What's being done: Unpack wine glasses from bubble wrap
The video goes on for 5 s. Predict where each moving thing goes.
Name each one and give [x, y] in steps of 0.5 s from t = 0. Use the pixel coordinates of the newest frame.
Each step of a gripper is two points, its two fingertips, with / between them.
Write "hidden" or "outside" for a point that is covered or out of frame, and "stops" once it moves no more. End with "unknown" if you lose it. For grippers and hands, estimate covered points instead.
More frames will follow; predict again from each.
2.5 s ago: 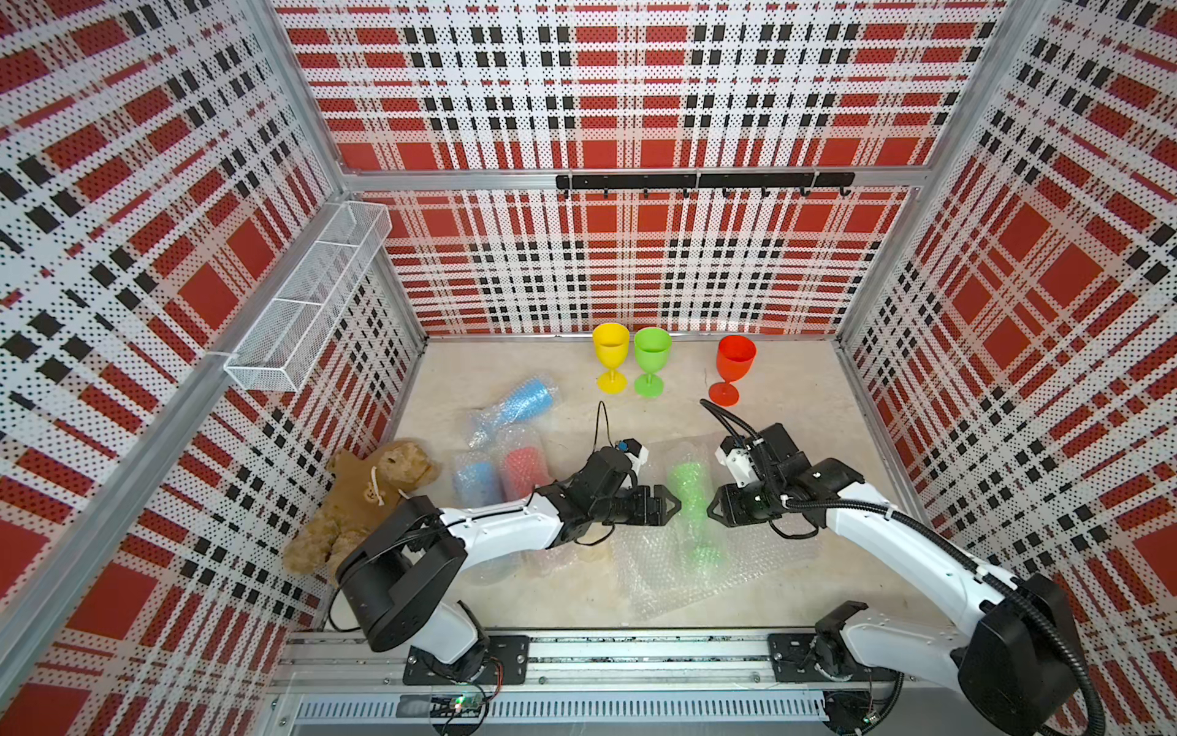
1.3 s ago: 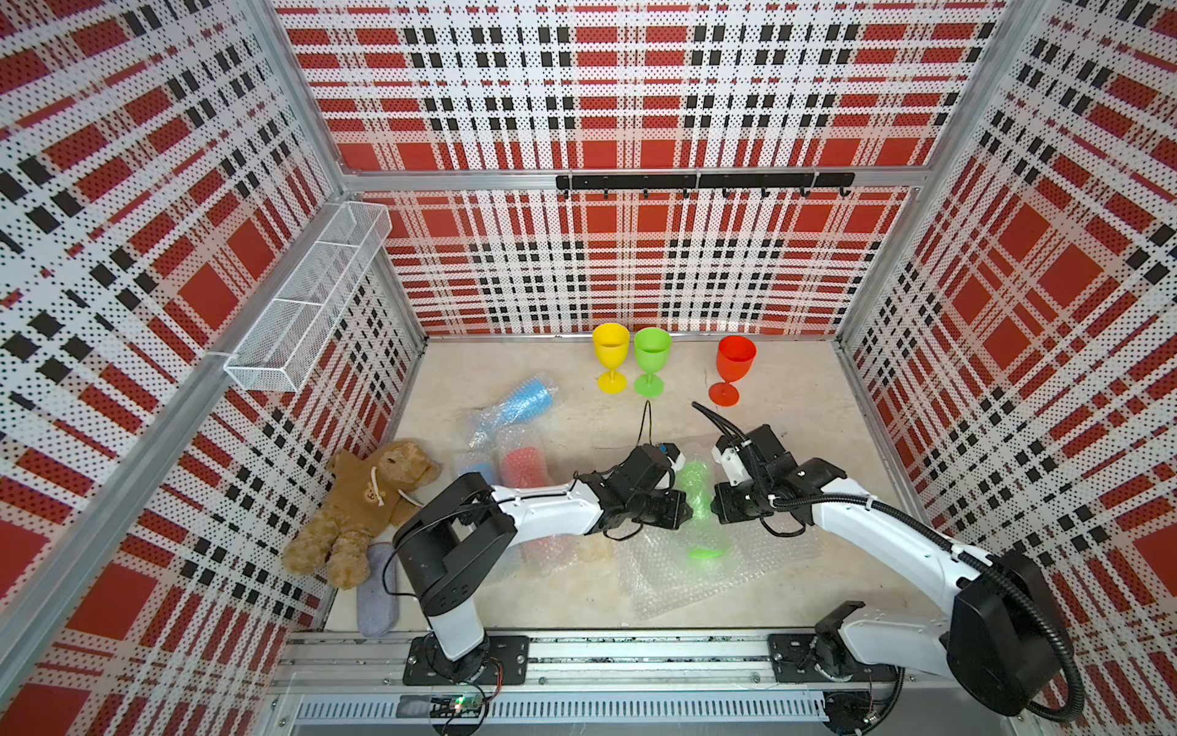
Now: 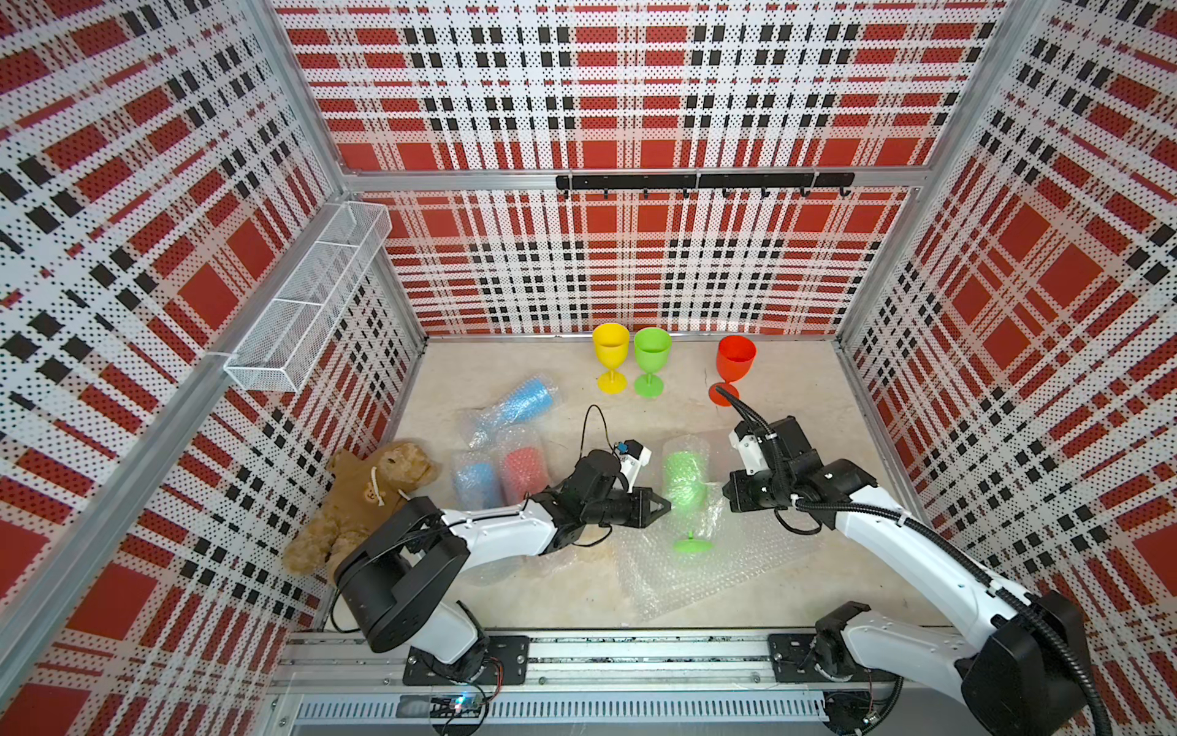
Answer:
green wine glass: [686, 495] [682, 485] [684, 491] [682, 493] [682, 493] [682, 493] [682, 493] [682, 493] [682, 493] [682, 492] [679, 460]
robot's left gripper: [666, 506]/[667, 506] [658, 513]/[659, 513] [651, 522]/[672, 525] [617, 490]/[640, 492] [605, 466]/[629, 470] [574, 454]/[599, 460] stops
robot's right gripper: [728, 490]/[729, 490] [738, 487]/[740, 487] [737, 474]/[739, 473] [740, 473]/[749, 472] [709, 457]/[728, 452] [689, 494]/[693, 492] [651, 527]/[657, 524] [628, 495]/[654, 480] [661, 479]/[701, 460] [652, 487]/[686, 475] [652, 455]/[684, 444]

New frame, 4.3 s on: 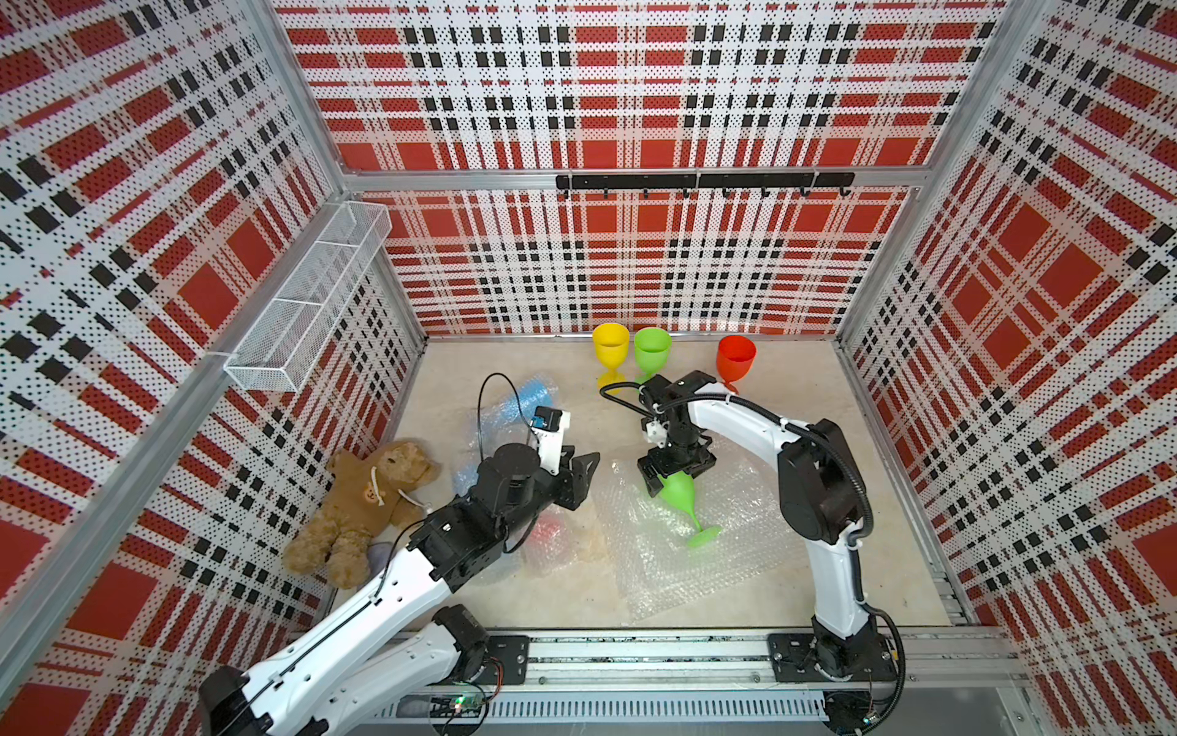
green wine glass: [682, 493] [682, 489] [673, 416] [675, 388] [681, 376] [687, 369] stops
robot's left gripper: [575, 449]/[599, 457] [573, 448]/[597, 456] [570, 447]/[594, 454] [567, 448]/[592, 454] [568, 448]/[592, 454] [568, 449]/[592, 454] [568, 450]/[593, 455] [567, 449]/[592, 455] [562, 448]/[590, 453] [506, 454]/[550, 439] [508, 465]/[551, 447]
robot's right gripper: [652, 494]/[691, 477] [653, 478]/[684, 467] [649, 395]/[681, 385] [659, 373]/[689, 365] [668, 351]/[697, 349] [676, 346]/[705, 345] [675, 348]/[708, 347] [673, 348]/[714, 347] [688, 299]/[735, 299] [672, 376]/[716, 365] [671, 430]/[716, 419]

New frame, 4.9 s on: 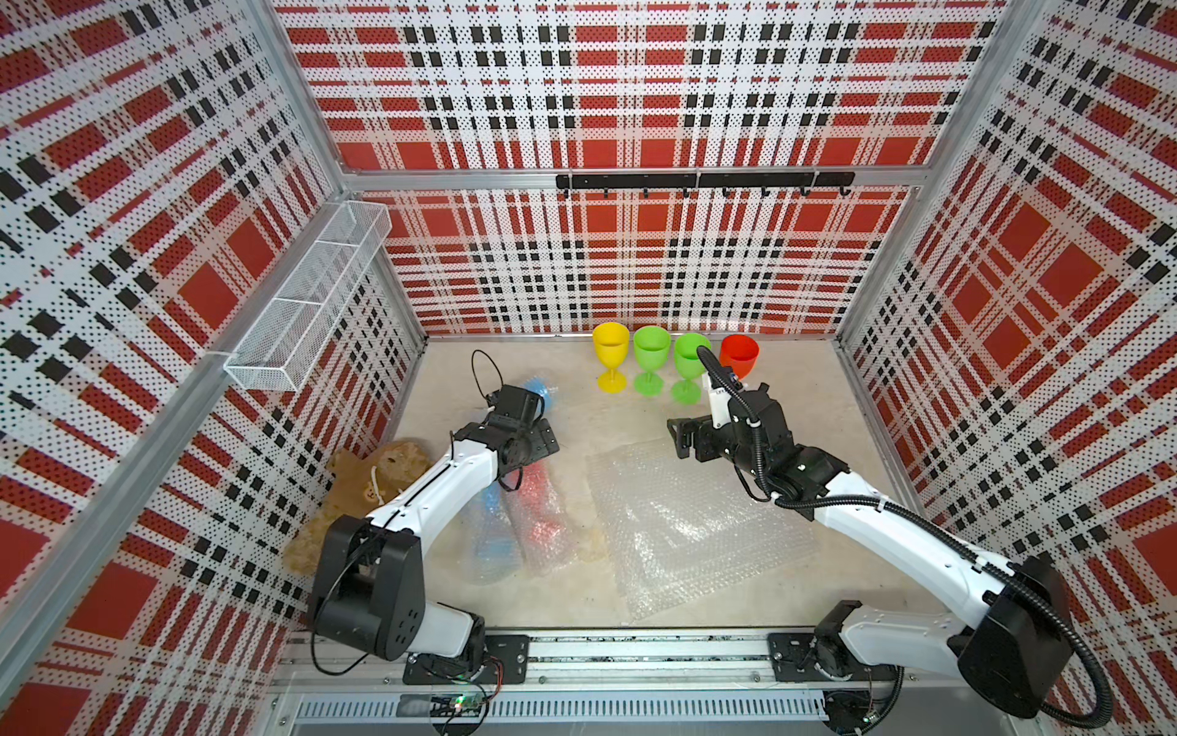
red wine glass: [533, 493] [537, 491] [541, 489] [544, 488] [611, 467] [629, 475] [637, 480] [646, 487] [662, 493] [667, 503] [664, 507]
clear bubble wrap sheet: [535, 499] [540, 498] [545, 497] [550, 497] [612, 471] [629, 478] [637, 482] [646, 491] [661, 499] [665, 508] [663, 510]
robot's left gripper: [505, 461]/[547, 442] [506, 478]/[549, 463] [511, 477]/[550, 464] [518, 460]/[556, 444] [603, 436]/[631, 432] [635, 441]/[659, 439] [634, 443]/[655, 440] [630, 451]/[658, 445] [612, 461]/[645, 453] [630, 482]/[663, 482] [642, 498]/[673, 503]
robot's right gripper: [669, 423]/[713, 413] [672, 438]/[716, 427] [673, 436]/[717, 425] [668, 435]/[710, 425] [654, 459]/[681, 447] [655, 471]/[666, 465] [662, 476]/[666, 473] [667, 479]/[668, 479] [680, 493]/[681, 492] stops

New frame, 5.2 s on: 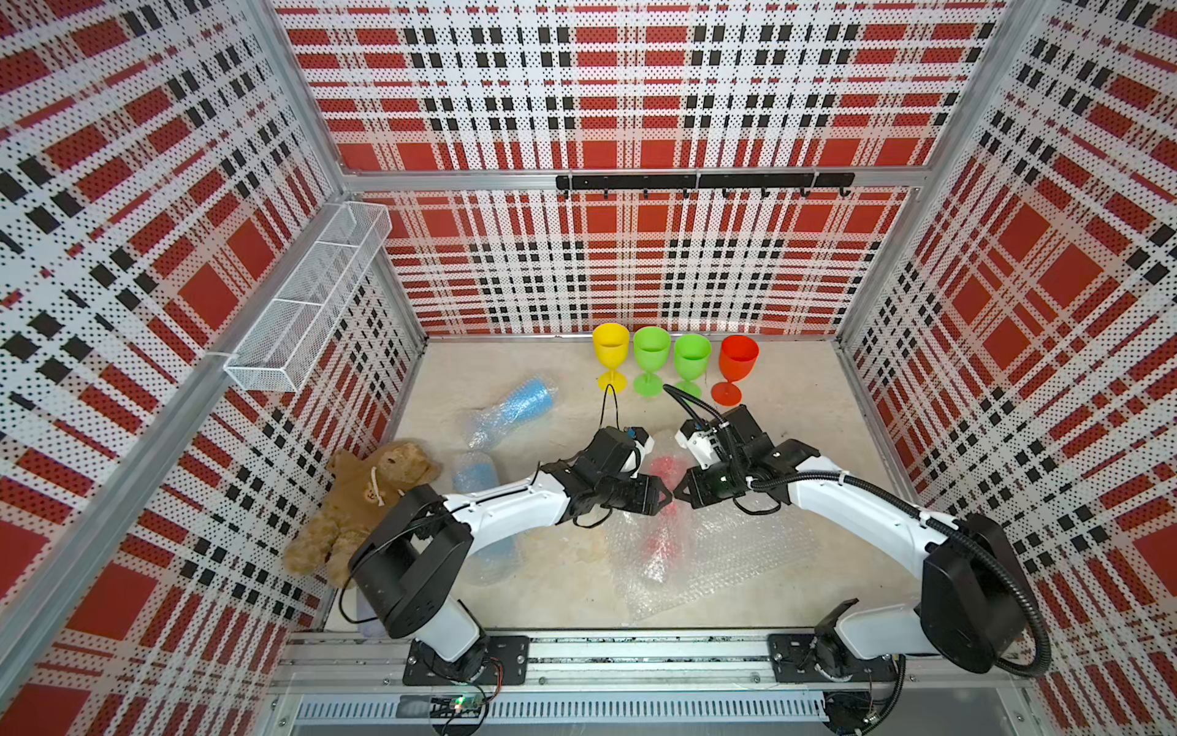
red wine glass: [662, 506] [656, 503] [649, 497] [646, 485] [668, 484] [677, 486] stops
clear bubble wrap sheet: [662, 510] [656, 507] [657, 503] [660, 494] [679, 489] [684, 494] [680, 497] [678, 498] [670, 503] stops
robot's left gripper: [650, 496]/[671, 500] [650, 496]/[651, 496] [642, 493]/[644, 493] [631, 489]/[632, 489] [653, 492]/[655, 492] [635, 499]/[657, 496] [604, 480]/[629, 478] [593, 471]/[618, 472] [570, 457]/[596, 456] [583, 463]/[607, 463] [573, 458]/[597, 459]
robot's right gripper: [675, 495]/[676, 495] [680, 491]/[681, 490] [693, 484]/[694, 484] [709, 476]/[710, 476] [727, 452]/[728, 452] [732, 464]/[734, 464] [731, 456]/[755, 454] [722, 467]/[724, 467] [685, 480]/[686, 480] [657, 467]/[668, 465] [618, 491]/[629, 487]

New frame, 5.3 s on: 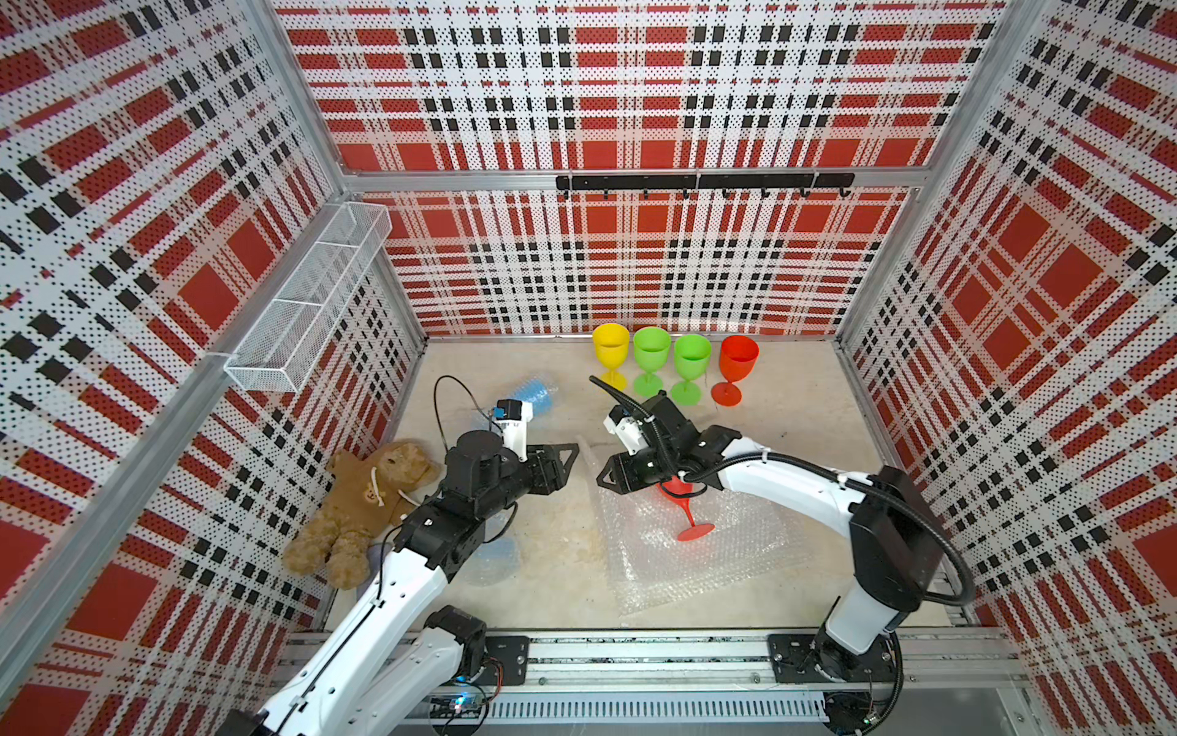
red wine glass: [679, 488] [679, 488] [679, 488] [679, 488] [682, 486] [670, 458] [655, 424] [623, 397] [595, 382] [587, 374] [587, 374]
robot's right gripper: [597, 483]/[610, 480] [581, 479]/[600, 473] [629, 451]/[672, 431] [656, 472]/[697, 456] [654, 481]/[688, 469] [651, 440]/[684, 430] [641, 398]/[668, 384] [599, 383]/[619, 361] [579, 374]/[596, 351] [571, 369]/[586, 347] [568, 370]/[583, 348]

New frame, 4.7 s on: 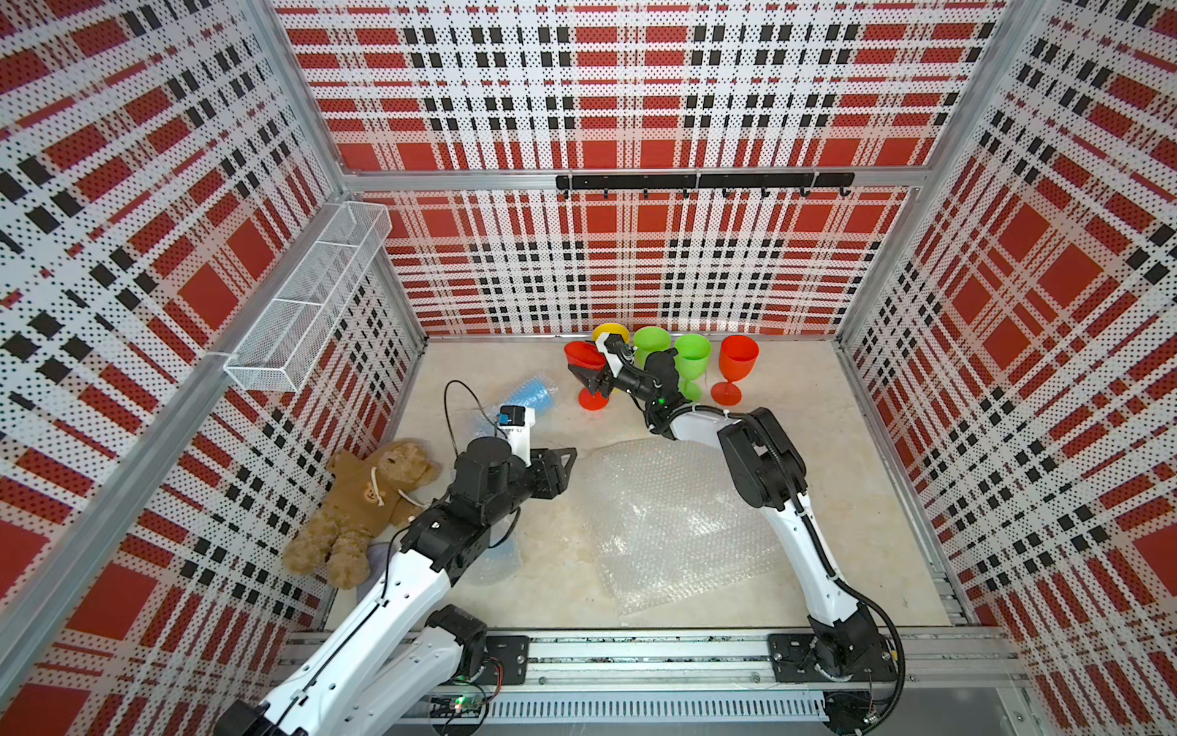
bubble-wrapped blue wine glass: [484, 513] [484, 513] [484, 513] [484, 513] [484, 514] [487, 518] [490, 521] [501, 522] [518, 507] [551, 489] [585, 493]
clear bubble wrap sheet: [693, 513] [693, 513] [693, 513] [693, 513] [693, 513] [693, 513] [693, 513] [693, 513] [693, 513] [684, 519] [669, 526]
clear bubble wrap sheet: [680, 515] [680, 515] [680, 515] [680, 515] [680, 515] [680, 515] [680, 515] [680, 515] [680, 515] [672, 520] [658, 526]
robot's left gripper: [549, 452]/[575, 452] [548, 451]/[574, 452] [548, 451]/[574, 452] [549, 452]/[575, 452] [540, 450]/[570, 449] [456, 454]/[498, 426] [449, 493]/[488, 463] [474, 499]/[510, 475] [494, 485]/[525, 468] [530, 431]/[563, 416] [601, 453]/[636, 444]
robot's right gripper: [570, 365]/[585, 343] [568, 373]/[582, 350] [567, 374]/[584, 347] [567, 374]/[587, 343] [576, 352]/[601, 319] [690, 322]/[733, 326] [692, 419]/[727, 427] [672, 440]/[707, 446] [728, 441]/[769, 457] [729, 472]/[770, 492] [724, 470]/[766, 488]

